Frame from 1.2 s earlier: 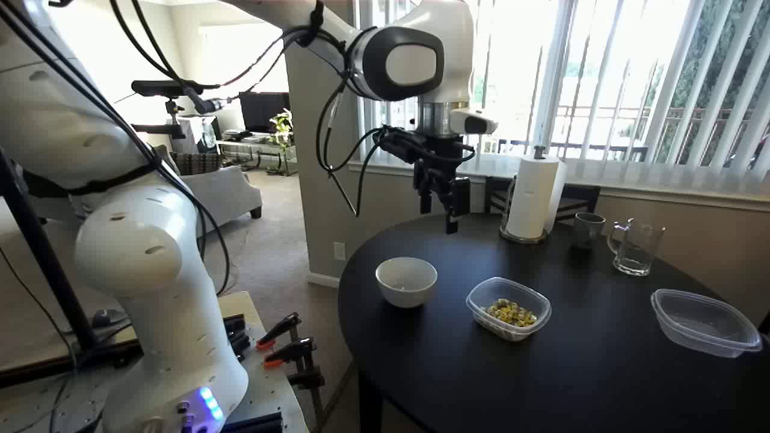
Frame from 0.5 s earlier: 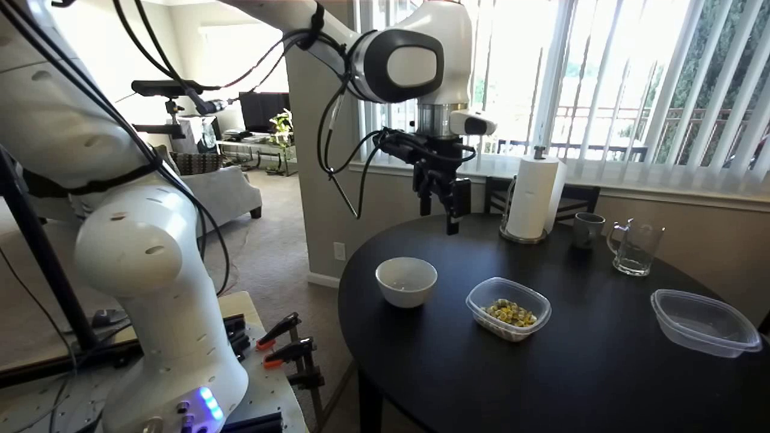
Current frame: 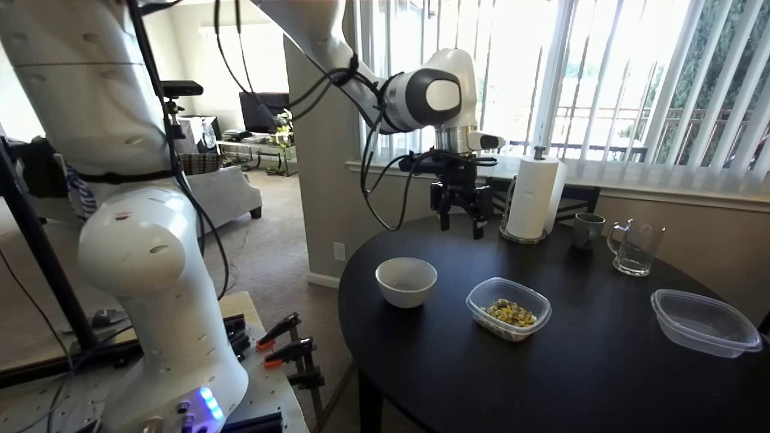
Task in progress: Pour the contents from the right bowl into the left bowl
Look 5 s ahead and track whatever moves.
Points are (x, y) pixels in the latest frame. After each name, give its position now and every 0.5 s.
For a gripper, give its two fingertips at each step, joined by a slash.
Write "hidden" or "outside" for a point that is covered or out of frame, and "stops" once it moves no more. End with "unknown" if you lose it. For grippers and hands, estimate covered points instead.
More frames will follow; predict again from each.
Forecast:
clear plastic container: (508, 309) (508, 309) (508, 309) (508, 309) (507, 308) (513, 299) (487, 267) (442, 229) (408, 210) (391, 213) (373, 210)
yellow food pieces: (510, 316) (510, 316) (510, 316) (510, 316) (508, 315) (513, 305) (487, 275) (442, 239) (407, 221) (390, 224) (380, 237)
gripper: (477, 239)/(447, 231) (496, 267)/(467, 258) (501, 289)/(474, 277) (491, 302)/(471, 292) (485, 299)/(477, 295) (489, 290)/(488, 289) (486, 255)/(485, 254) (422, 214)/(421, 213) (394, 189)/(393, 188) (384, 192)/(383, 190) (368, 185)/(368, 183)

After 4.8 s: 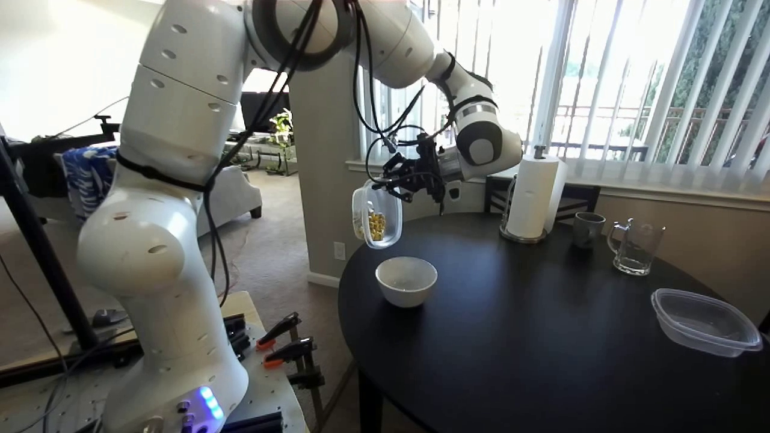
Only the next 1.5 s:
yellow food pieces: (375, 226) (387, 253) (405, 283) (405, 284)

